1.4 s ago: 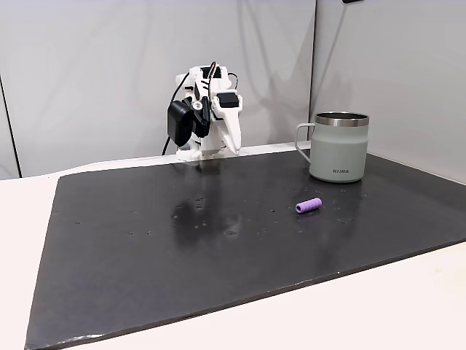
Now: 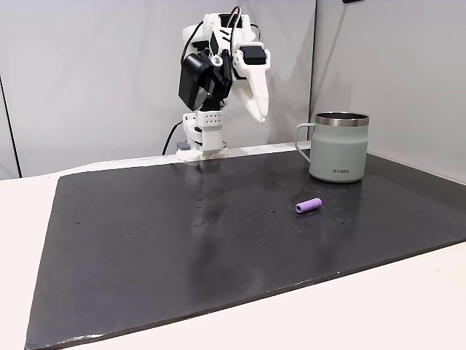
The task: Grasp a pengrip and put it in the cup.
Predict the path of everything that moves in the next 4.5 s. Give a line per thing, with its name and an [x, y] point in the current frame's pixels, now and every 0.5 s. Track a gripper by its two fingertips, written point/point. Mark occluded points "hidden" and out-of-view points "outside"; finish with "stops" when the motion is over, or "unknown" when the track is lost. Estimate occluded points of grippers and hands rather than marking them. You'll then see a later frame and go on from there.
purple pen grip: [309, 206] [309, 206] [309, 206] [309, 206] [307, 205] [304, 202] [314, 133] [323, 87] [335, 93] [341, 104]
white robot gripper: [264, 118]/[262, 122] [281, 151]/[277, 153] [296, 183]/[288, 182] [308, 199]/[295, 194] [313, 207]/[298, 201] [306, 207]/[297, 201] [316, 135]/[306, 132] [326, 88]/[315, 87] [341, 91]/[329, 92] [349, 98]/[336, 104]

